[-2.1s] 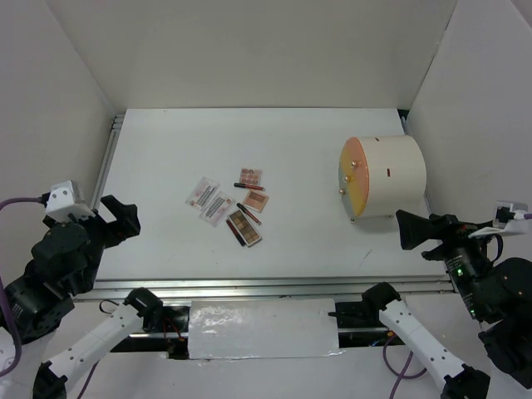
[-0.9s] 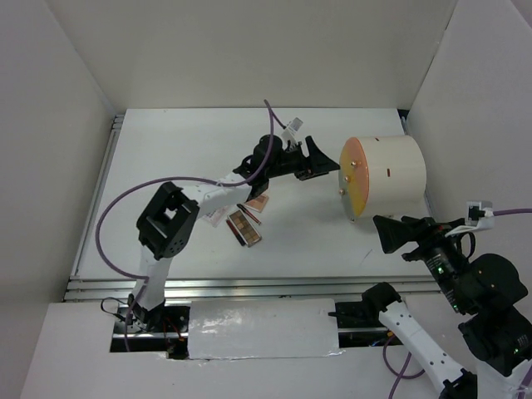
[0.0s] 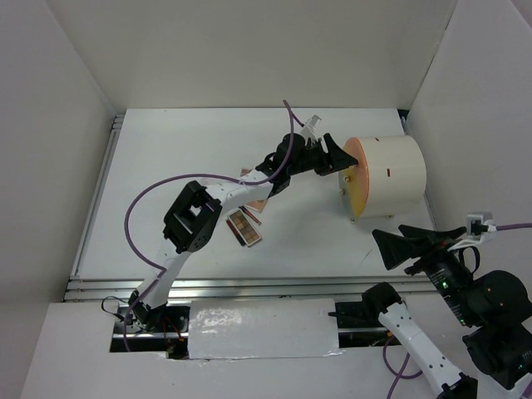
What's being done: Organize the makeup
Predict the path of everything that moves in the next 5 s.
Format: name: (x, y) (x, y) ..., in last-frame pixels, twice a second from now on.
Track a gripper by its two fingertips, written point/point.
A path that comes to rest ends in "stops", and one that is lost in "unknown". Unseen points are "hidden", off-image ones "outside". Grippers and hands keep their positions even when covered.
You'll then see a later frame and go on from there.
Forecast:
salmon orange drawer: (376, 168) (376, 168) (375, 168) (365, 168) (354, 168) stops
robot's left gripper: (347, 166)/(357, 161) (350, 164)/(356, 161) (351, 164)/(355, 161) (340, 161)/(343, 159) (325, 161)/(328, 158) (301, 170)/(317, 161) (181, 178)/(209, 161) (128, 222)/(161, 209) (131, 218)/(163, 207) stops
robot's right gripper: (374, 224)/(399, 221) (375, 225)/(400, 222) (373, 224)/(399, 221) (370, 224)/(396, 222) (368, 224)/(394, 221) (358, 224)/(383, 220) (274, 217)/(292, 213) (238, 228)/(255, 221) (225, 228)/(240, 221) (225, 233)/(238, 227) (226, 237)/(238, 231)

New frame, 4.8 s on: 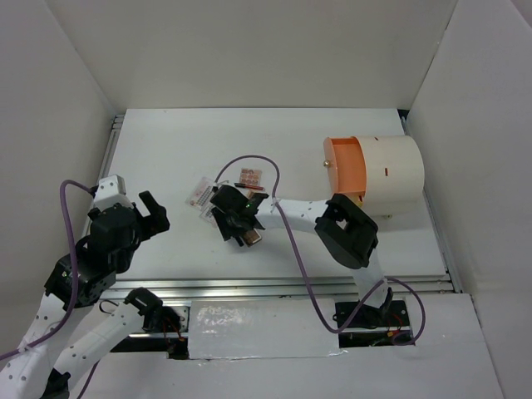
dark red lip gloss tube: (234, 233) (233, 234) (241, 197) (305, 151) (357, 138) (354, 161) (351, 171) hidden hidden hidden hidden
robot's right gripper: (225, 235)/(238, 229) (231, 235)/(236, 233) (224, 233)/(227, 232) (321, 128)/(325, 128) (358, 134)/(362, 135) (343, 152)/(363, 155) (259, 164)/(277, 157) (243, 211)/(253, 206) (250, 219)/(259, 215) stops

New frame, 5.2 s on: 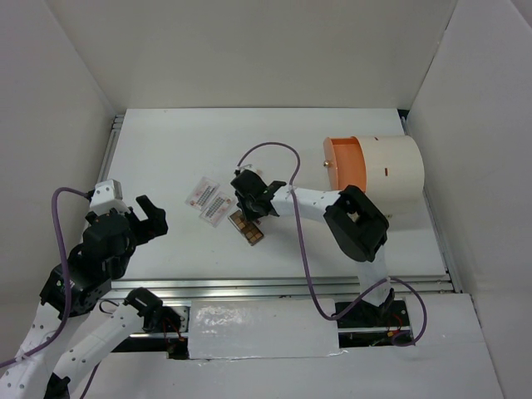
red lip gloss with black cap: (249, 214) (255, 211) (279, 190) (342, 129) (362, 151) (346, 166) hidden hidden (338, 174) stops
robot's left gripper: (132, 218)/(164, 209) (132, 218)/(164, 209) (132, 218)/(164, 209) (133, 218)/(165, 209) (133, 218)/(165, 209) (133, 218)/(165, 208) (142, 215)/(174, 204) (208, 199)/(229, 180) (232, 192)/(245, 172) (230, 199)/(238, 180) (235, 192)/(240, 180)
robot's right gripper: (249, 215)/(256, 212) (256, 215)/(262, 213) (256, 211)/(259, 210) (336, 132)/(341, 132) (359, 157)/(364, 157) (342, 155)/(363, 158) (277, 164)/(298, 159) (297, 185)/(319, 181) (305, 205)/(324, 198) (306, 212)/(325, 203) (312, 212)/(330, 203)

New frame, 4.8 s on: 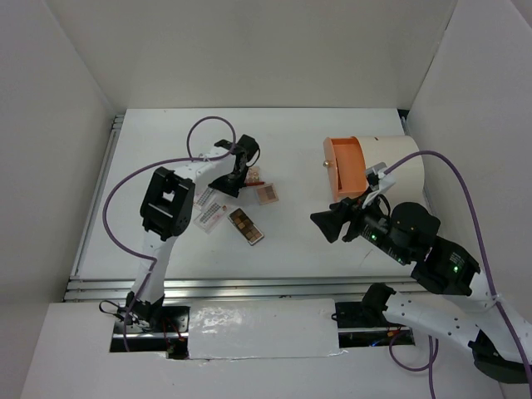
red lip gloss with black cap: (250, 185) (251, 186) (251, 186) (252, 185) (247, 190) (285, 149) (325, 128) (347, 135) (351, 145) (357, 152) (357, 152)
square peach blush palette: (267, 194) (267, 198) (268, 199) (268, 199) (268, 207) stops
robot's left gripper: (233, 196)/(239, 180) (237, 188)/(239, 181) (237, 188)/(239, 181) (237, 186)/(238, 182) (233, 189)/(235, 185) (248, 142)/(251, 138) (321, 103)/(325, 100) (344, 119)/(348, 119) (341, 126)/(353, 125) (322, 130)/(346, 125) (197, 165)/(229, 154)
robot's right gripper: (309, 212)/(328, 203) (313, 213)/(331, 203) (315, 213)/(333, 203) (316, 213)/(335, 203) (315, 211)/(334, 202) (322, 204)/(342, 197) (350, 192)/(370, 190) (356, 196)/(376, 194) (356, 196)/(376, 194) (350, 194)/(369, 192) (298, 185)/(298, 185)

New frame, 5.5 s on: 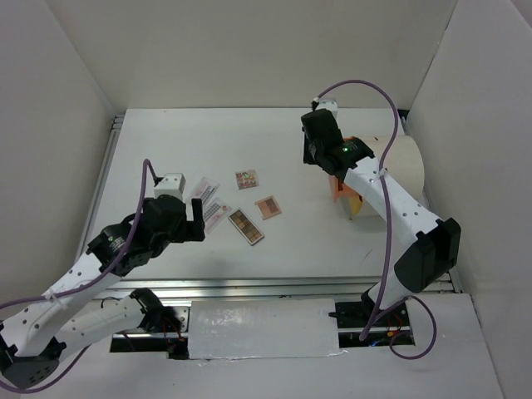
salmon orange drawer: (352, 168) (356, 168) (370, 168) (374, 168) (374, 168) (374, 168) (374, 168) (375, 167) (375, 167) (368, 165) (364, 164)
yellow drawer: (368, 178) (368, 178) (368, 178) (368, 178) (368, 178) (368, 178) (368, 178) (370, 177) (369, 177) (348, 174) (339, 172)
robot's right gripper: (313, 152)/(313, 152) (334, 150)/(334, 150) (351, 149)/(351, 149) (356, 151)/(356, 151) (312, 159)/(325, 158) (321, 178)/(331, 174) (334, 176)/(343, 173) (344, 178)/(352, 176) (345, 176)/(349, 174) (322, 171)/(325, 170) (312, 171)/(315, 170)

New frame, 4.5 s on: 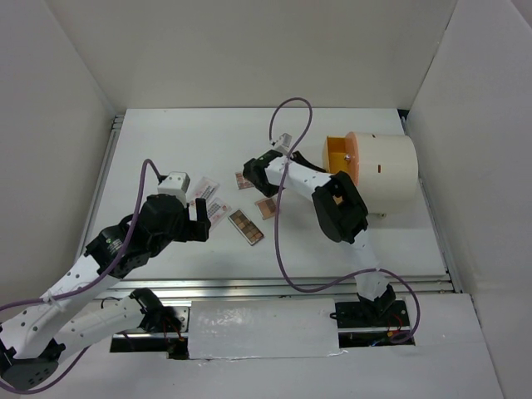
long brown eyeshadow palette: (246, 227) (246, 227) (246, 227) (246, 227) (246, 227) (246, 227) (246, 227) (247, 229) (253, 193) (320, 160) (330, 176)
yellow drawer: (348, 174) (339, 172) (332, 173) stops
robot's left gripper: (179, 219)/(210, 222) (179, 219)/(210, 222) (179, 219)/(210, 222) (178, 219)/(210, 221) (144, 223)/(175, 214) stops
robot's right gripper: (322, 171)/(325, 170) (312, 171)/(315, 170) (305, 173)/(308, 171) (290, 175)/(306, 167) (228, 201)/(255, 188) (231, 238)/(253, 224) (234, 235)/(256, 221) (241, 234)/(253, 226) (242, 203)/(259, 196) (319, 159)/(337, 159) (321, 163)/(347, 163)

